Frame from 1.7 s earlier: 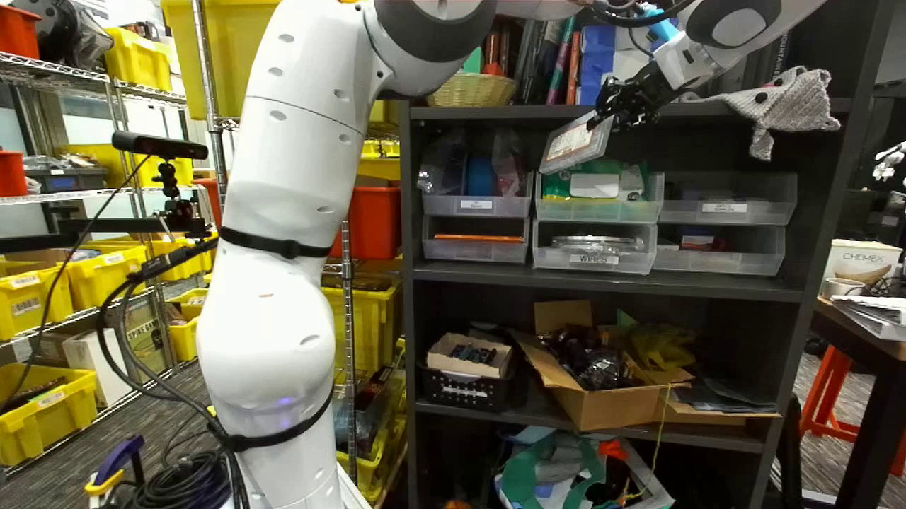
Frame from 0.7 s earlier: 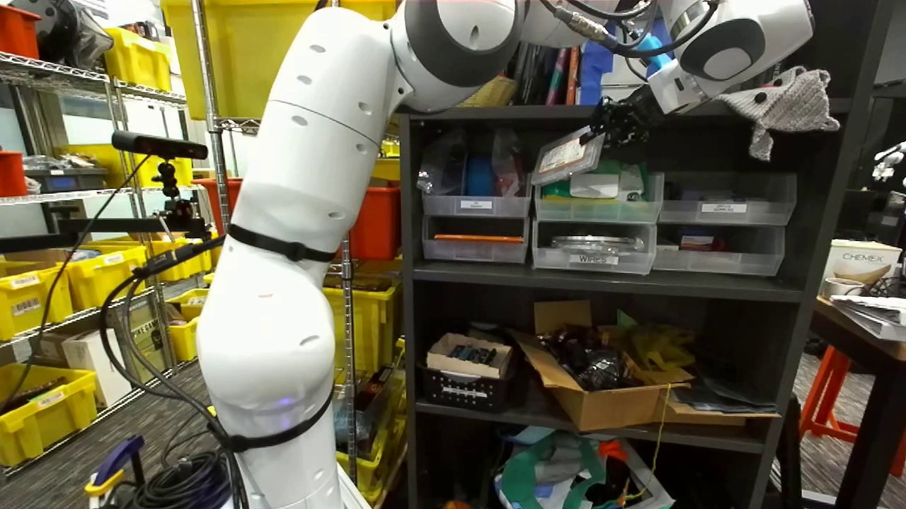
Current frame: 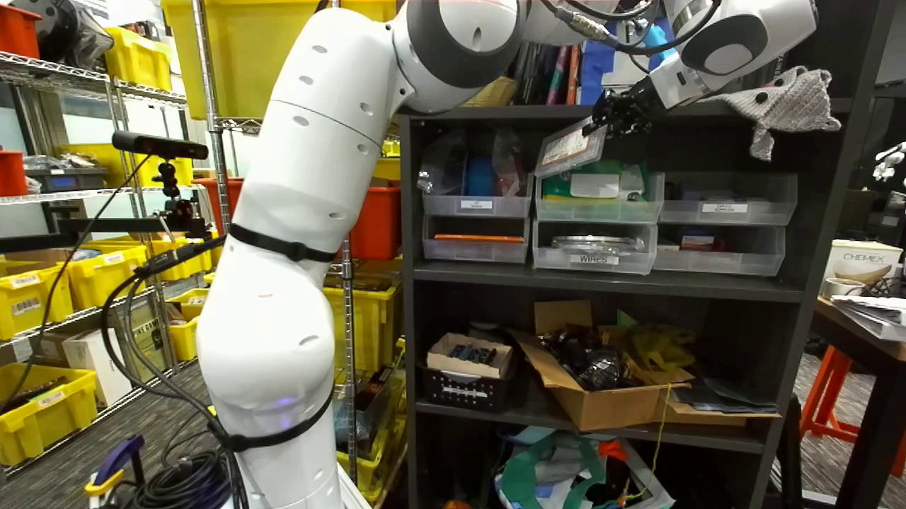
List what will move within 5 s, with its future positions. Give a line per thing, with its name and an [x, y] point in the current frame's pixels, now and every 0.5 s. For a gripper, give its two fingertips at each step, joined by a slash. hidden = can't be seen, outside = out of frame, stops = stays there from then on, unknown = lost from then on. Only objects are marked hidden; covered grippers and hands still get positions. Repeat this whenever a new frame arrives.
clear plastic case with red label: [571, 147] [580, 149] [584, 157] [584, 168] [589, 172] [592, 174] stops
gripper: [581, 134]/[590, 139] [590, 134]/[599, 139] [594, 143]/[603, 147] [590, 156]/[600, 160] [595, 160]/[604, 163] [597, 162]/[606, 165] [598, 162]/[608, 165] [598, 162]/[608, 165] [599, 163]/[611, 166] stops

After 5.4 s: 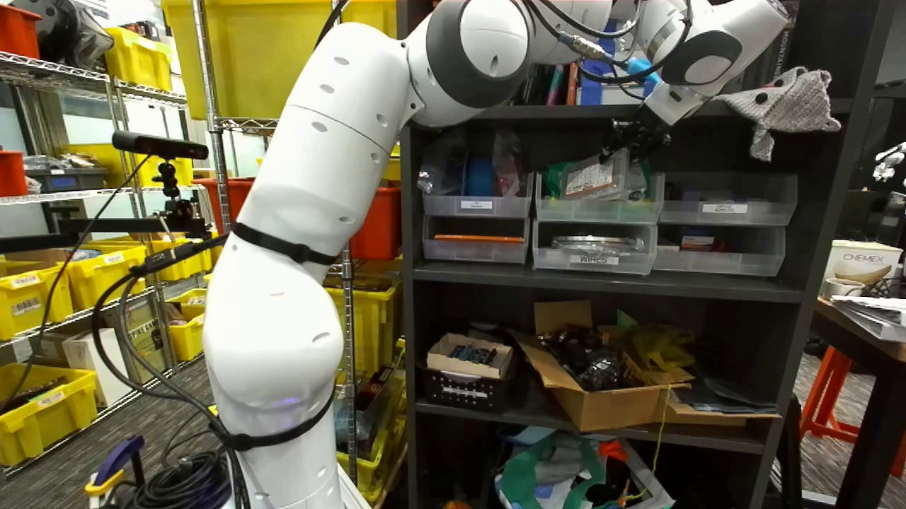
gripper: [599, 161]/[618, 166] [599, 161]/[618, 166] [599, 161]/[618, 166] [599, 161]/[618, 166] [599, 161]/[618, 166] [599, 161]/[631, 165] [597, 164]/[630, 165] [596, 174]/[628, 174] [609, 172]/[644, 169] [646, 162]/[688, 160] [669, 191]/[714, 196]

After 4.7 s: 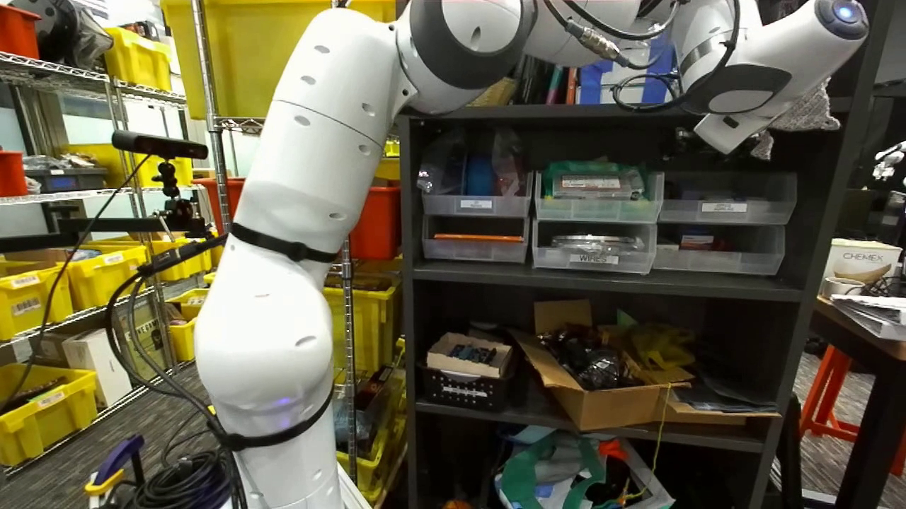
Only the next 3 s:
gripper: [663, 165]/[707, 165] [670, 208]/[716, 214] [671, 235]/[723, 241] [646, 242]/[694, 247] [647, 248]/[696, 253] [658, 299]/[710, 304] [653, 330]/[706, 337]

